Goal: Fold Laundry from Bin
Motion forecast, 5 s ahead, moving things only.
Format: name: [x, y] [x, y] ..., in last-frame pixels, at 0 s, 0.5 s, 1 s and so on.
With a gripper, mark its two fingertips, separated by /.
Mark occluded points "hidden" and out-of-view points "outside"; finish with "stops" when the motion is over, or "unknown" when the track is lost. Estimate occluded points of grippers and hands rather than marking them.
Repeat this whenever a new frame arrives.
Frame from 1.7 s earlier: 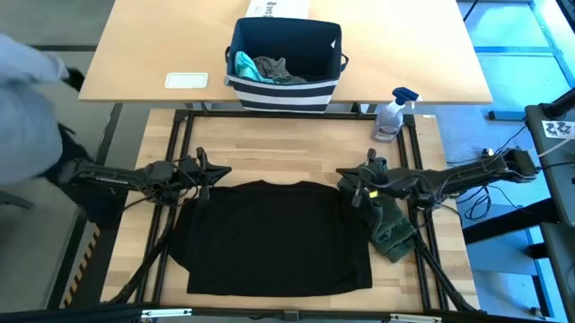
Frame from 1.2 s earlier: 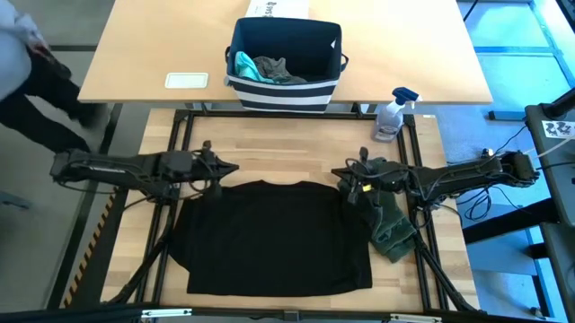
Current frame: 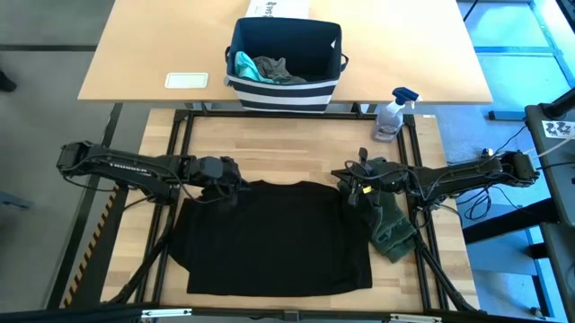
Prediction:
robot's left gripper: [250, 186]/[251, 192] [250, 186]/[250, 192] [242, 203]/[242, 209] [237, 196]/[237, 203] [233, 188]/[232, 194] [238, 193]/[237, 199] [236, 194]/[234, 199] [237, 184]/[236, 189] [236, 171]/[235, 177] [263, 182]/[262, 188] [268, 192]/[267, 199]
robot's right gripper: [331, 172]/[331, 172] [330, 175]/[330, 175] [330, 177]/[330, 177] [330, 177]/[330, 177] [330, 177]/[330, 177] [330, 177]/[330, 177] [330, 177]/[330, 177] [330, 177]/[330, 177] [330, 177]/[330, 177] [330, 179]/[330, 179] [338, 192]/[338, 190]

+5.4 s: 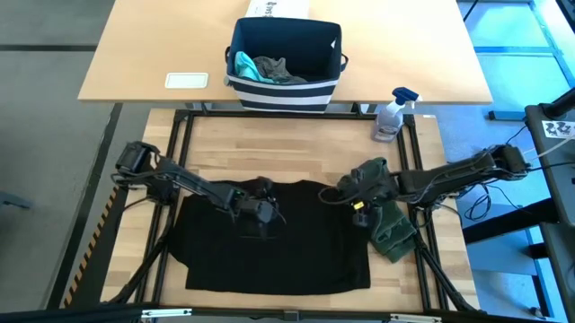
robot's left gripper: [278, 201]/[276, 207] [276, 199]/[275, 205] [275, 196]/[274, 202] [273, 196]/[271, 202] [266, 191]/[265, 196] [265, 187]/[264, 192] [262, 190]/[262, 190] [262, 194]/[262, 194] [260, 191]/[260, 191] [261, 180]/[261, 182] [255, 168]/[255, 173]
robot's right gripper: [338, 202]/[338, 200] [336, 202]/[336, 195] [335, 196]/[337, 187] [337, 194]/[338, 184] [337, 191]/[338, 186] [337, 189]/[338, 189] [336, 194]/[336, 194] [335, 202]/[335, 202] [337, 188]/[337, 188] [344, 181]/[344, 179] [345, 178]/[347, 174]

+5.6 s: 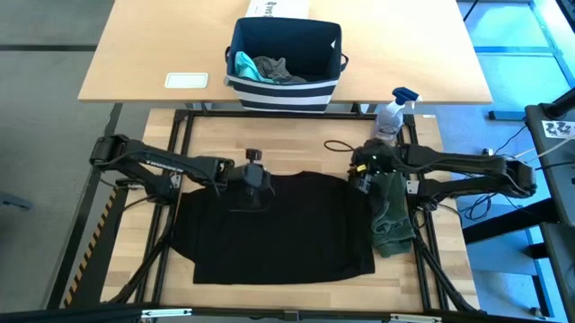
robot's left gripper: [270, 175]/[270, 180] [277, 198]/[277, 203] [281, 201]/[280, 207] [281, 201]/[280, 206] [281, 201]/[280, 207] [281, 201]/[280, 207] [286, 203]/[285, 209] [296, 199]/[295, 205] [306, 195]/[305, 201] [305, 195]/[304, 201] [298, 194]/[297, 199]
robot's right gripper: [348, 173]/[350, 167] [365, 197]/[366, 191] [378, 202]/[381, 197] [383, 200]/[387, 195] [377, 200]/[386, 190] [372, 204]/[383, 193] [372, 199]/[373, 198] [363, 194]/[364, 194] [365, 193]/[366, 191] [375, 203]/[380, 197] [382, 201]/[389, 194]

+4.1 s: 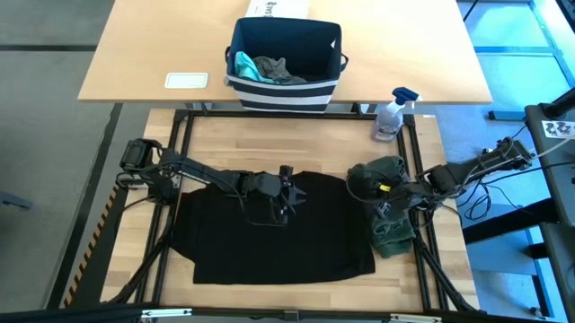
robot's left gripper: [306, 195]/[305, 201] [304, 195]/[303, 201] [297, 194]/[296, 199] [297, 201]/[296, 206] [296, 211]/[294, 216] [294, 221]/[292, 226] [293, 227]/[291, 232] [295, 226]/[294, 232] [297, 224]/[296, 230] stops
robot's right gripper: [368, 193]/[369, 191] [377, 204]/[382, 198] [383, 200]/[389, 194] [374, 203]/[380, 197] [363, 218]/[369, 213] [361, 227]/[367, 222] [352, 240]/[358, 235] [357, 231]/[364, 226] [367, 224]/[376, 220] [368, 219]/[377, 216] [368, 219]/[376, 215]

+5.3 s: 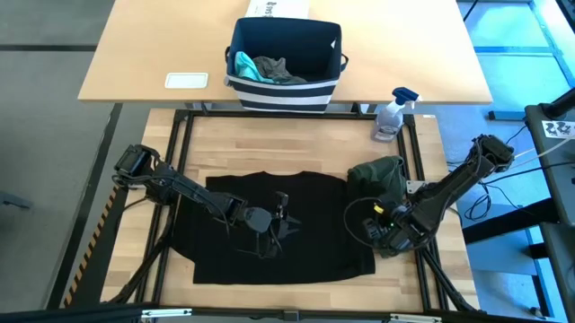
robot's left gripper: [301, 224]/[300, 230] [301, 225]/[299, 231] [302, 222]/[301, 228] [308, 203]/[308, 209] [331, 203]/[328, 213] [340, 202]/[335, 210] stops
robot's right gripper: [367, 217]/[375, 212] [367, 216]/[375, 212] [365, 211]/[366, 210] [353, 213]/[353, 213] [352, 214]/[352, 214] [345, 219]/[345, 219] [344, 220]/[344, 220] [343, 218]/[343, 218] [341, 217]/[341, 217] stops

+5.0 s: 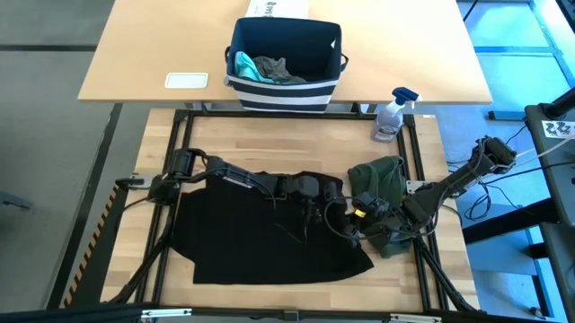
robot's left gripper: [343, 204]/[332, 210] [342, 201]/[332, 207] [337, 203]/[326, 210] [338, 203]/[328, 210] [336, 215]/[325, 220] [336, 208]/[326, 214] [330, 205]/[330, 206] [331, 201]/[331, 201] stops
robot's right gripper: [338, 218]/[338, 218] [338, 219]/[338, 219] [338, 219]/[338, 219] [338, 219]/[338, 219] [338, 220]/[338, 220] [338, 220]/[338, 220] [340, 232]/[341, 231] [342, 240]/[348, 231] [346, 240]/[356, 228] [343, 244]/[351, 235] [351, 249]/[354, 245]

